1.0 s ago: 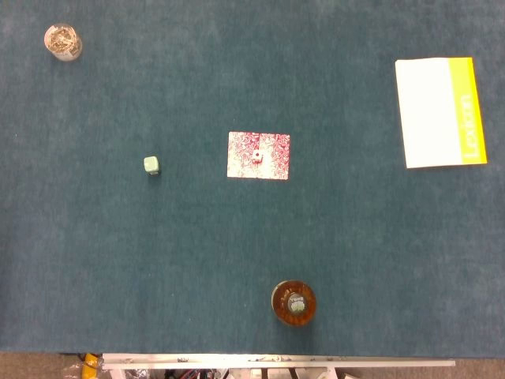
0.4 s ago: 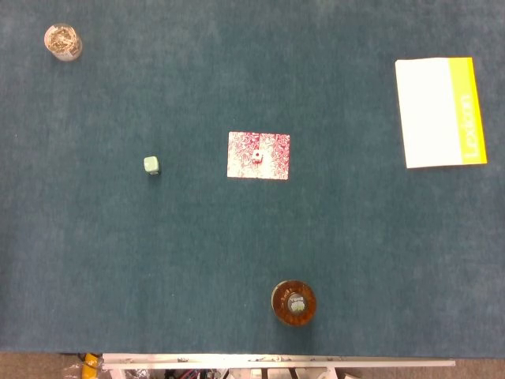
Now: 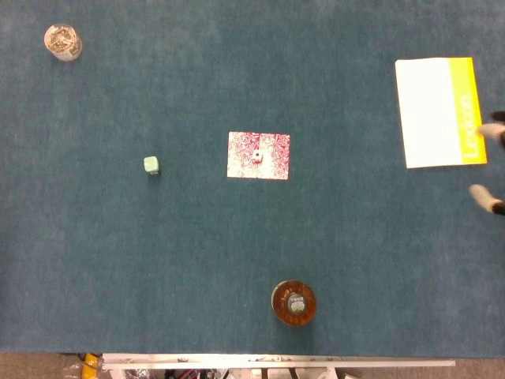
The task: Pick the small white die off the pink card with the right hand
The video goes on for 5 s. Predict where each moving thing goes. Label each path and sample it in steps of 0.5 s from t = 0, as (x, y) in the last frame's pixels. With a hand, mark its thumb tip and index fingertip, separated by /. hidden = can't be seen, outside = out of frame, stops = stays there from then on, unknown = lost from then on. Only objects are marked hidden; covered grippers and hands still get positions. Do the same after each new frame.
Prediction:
small white die: (257, 156) (257, 156) (257, 156) (257, 156) (257, 156) (257, 156) (257, 156) (258, 156) (260, 154) (277, 148) (342, 159)
right hand: (473, 189)/(480, 130) (383, 167)/(377, 132) (327, 161)/(319, 130) (294, 167)/(287, 142) (272, 169)/(264, 147) (254, 166)/(244, 144) (259, 163)/(252, 144) (259, 163)/(255, 148) (260, 160)/(257, 148) (277, 155)/(274, 141) (340, 167)/(338, 152)

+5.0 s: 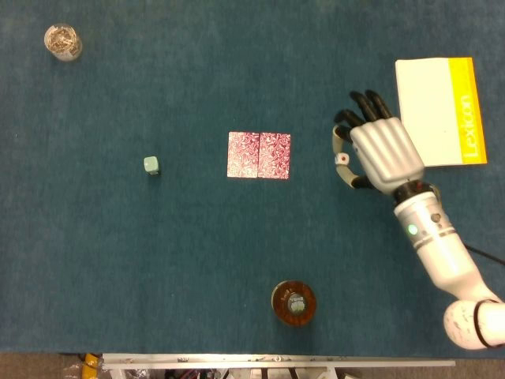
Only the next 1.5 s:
small white die: (342, 159) (299, 168) (231, 233) (200, 269)
right hand: (340, 167)/(338, 152) (312, 159)/(307, 135) (331, 151)/(319, 89) (408, 153)/(402, 88)

